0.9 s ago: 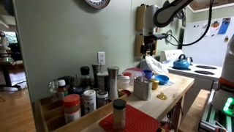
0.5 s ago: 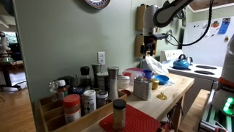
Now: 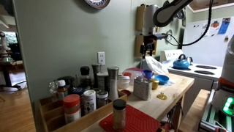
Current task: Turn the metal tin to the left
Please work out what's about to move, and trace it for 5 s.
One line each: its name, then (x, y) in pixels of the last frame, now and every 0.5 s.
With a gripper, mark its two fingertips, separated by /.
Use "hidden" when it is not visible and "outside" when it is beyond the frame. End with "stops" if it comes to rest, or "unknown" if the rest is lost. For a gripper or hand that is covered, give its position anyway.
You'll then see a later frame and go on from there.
gripper: (150, 56)/(144, 58) (146, 60)/(139, 61) (145, 63)/(139, 64) (145, 68)/(140, 69) (144, 75)/(140, 77) (145, 78)/(140, 80) (145, 79)/(140, 81) (144, 78)/(139, 80) (144, 79)/(139, 81) (145, 81)/(139, 83) (144, 83)/(140, 85)

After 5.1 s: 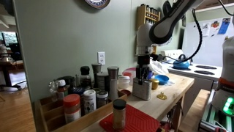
rectangular metal tin: (141, 89) (141, 84) (140, 79) (139, 78) (140, 82) (143, 86) (143, 87) stops
gripper: (144, 83)/(140, 85) (142, 79)/(140, 82) (140, 73)/(142, 76) (138, 72)/(141, 75) (138, 76)/(144, 78) (139, 79)/(147, 80) (139, 81)/(147, 82) (137, 80)/(147, 82) (136, 71)/(145, 74) (139, 62)/(144, 63) (141, 57)/(142, 57)

